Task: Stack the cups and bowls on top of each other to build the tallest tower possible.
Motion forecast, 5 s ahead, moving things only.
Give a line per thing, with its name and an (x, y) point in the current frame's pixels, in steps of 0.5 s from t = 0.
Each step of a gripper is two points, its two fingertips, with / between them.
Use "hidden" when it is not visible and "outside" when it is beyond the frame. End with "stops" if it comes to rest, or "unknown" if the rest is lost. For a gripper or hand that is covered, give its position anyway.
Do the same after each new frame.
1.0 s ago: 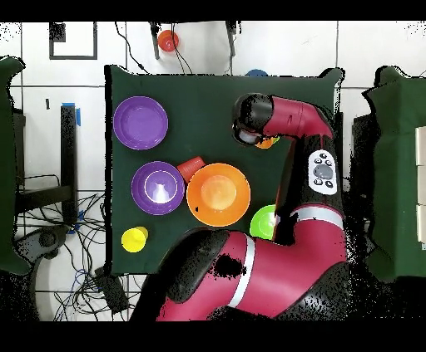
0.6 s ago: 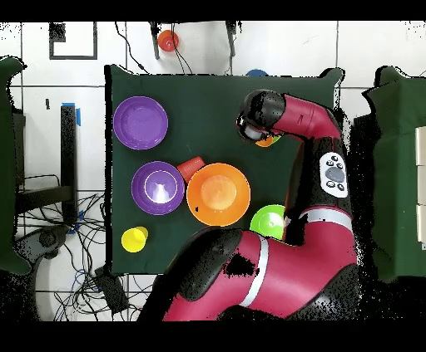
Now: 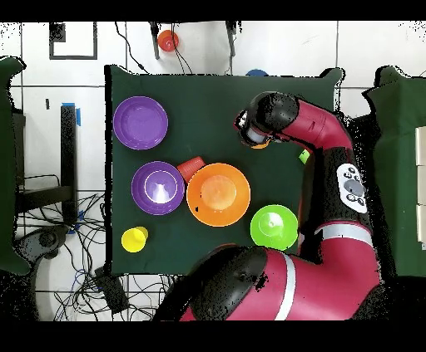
orange cup: (260, 135) (258, 134) (257, 132) (260, 130) (262, 124) (263, 121) (263, 120) (263, 120) (263, 121) (264, 118) (259, 130)
small green bowl: (260, 130) (258, 129) (258, 128) (260, 125) (262, 123) (262, 121) (262, 121) (262, 121) (262, 122) (263, 120) (257, 127)
gripper: (248, 132)/(248, 132) (246, 130)/(246, 130) (246, 129)/(246, 129) (249, 127)/(249, 127) (249, 125)/(255, 128) (249, 126)/(260, 132) (250, 125)/(262, 131) (249, 132)/(261, 138) (252, 133)/(264, 139) (254, 126)/(266, 131) (249, 137)/(260, 141)

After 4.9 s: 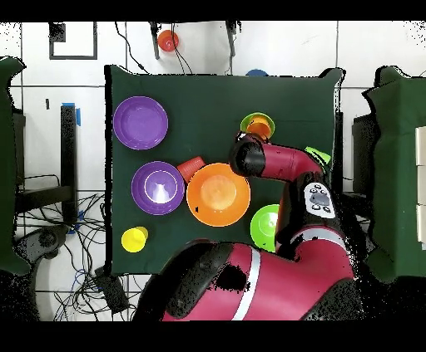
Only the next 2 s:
orange cup: (259, 129) (262, 137) (268, 141) stops
small green bowl: (258, 127) (260, 129) (266, 130) (270, 129) (271, 129)
gripper: (249, 137)/(260, 141) (252, 147)/(263, 152) (253, 150)/(264, 155) (255, 146)/(267, 151) (258, 137)/(270, 142)

